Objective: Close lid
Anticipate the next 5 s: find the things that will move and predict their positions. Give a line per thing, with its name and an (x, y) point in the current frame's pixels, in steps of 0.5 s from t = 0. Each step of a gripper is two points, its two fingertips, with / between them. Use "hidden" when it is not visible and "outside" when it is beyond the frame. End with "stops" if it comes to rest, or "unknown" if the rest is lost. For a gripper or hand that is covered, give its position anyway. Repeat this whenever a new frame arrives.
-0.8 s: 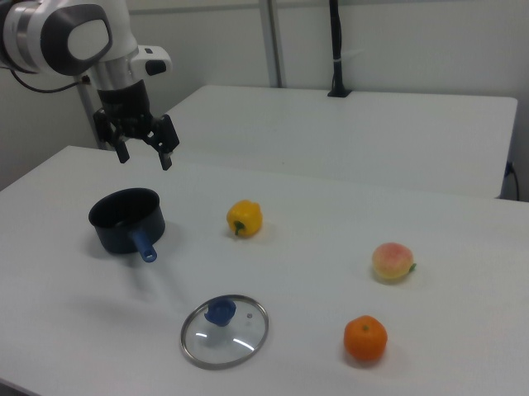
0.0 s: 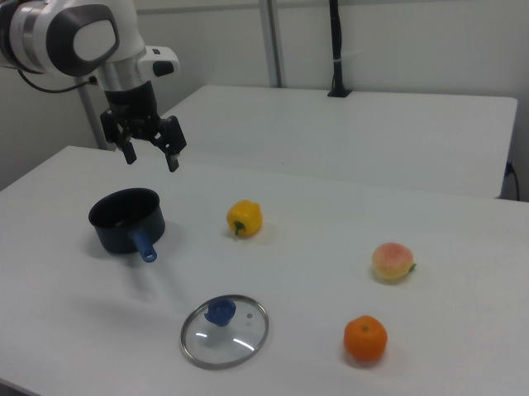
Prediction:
glass lid with blue knob: (225, 331) (225, 331) (225, 331) (225, 331) (225, 331) (226, 327) (227, 322) (228, 314) (197, 259) (167, 203) (141, 185)
black two-finger gripper: (131, 163)/(173, 172) (150, 206)/(193, 212) (170, 249)/(213, 253) (186, 285)/(229, 288) (194, 305)/(238, 306) (201, 312)/(241, 313) (207, 311)/(241, 313) (211, 309)/(240, 311) (182, 254)/(209, 254) (152, 199)/(179, 198) (129, 182)/(154, 177)

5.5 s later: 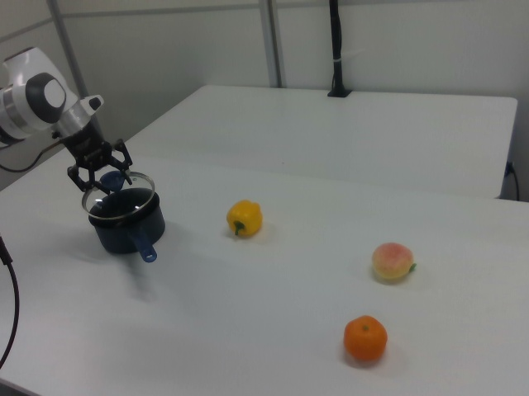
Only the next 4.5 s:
glass lid with blue knob: (118, 196) (118, 198) (119, 200) (119, 203) stops
black two-finger gripper: (108, 194)/(131, 183) (106, 195)/(130, 185) (103, 196)/(130, 187) (101, 196)/(130, 189) (103, 196)/(131, 189) (101, 187)/(132, 180) (98, 176)/(132, 168) (96, 165)/(133, 157) (98, 156)/(131, 161) (99, 151)/(130, 164)

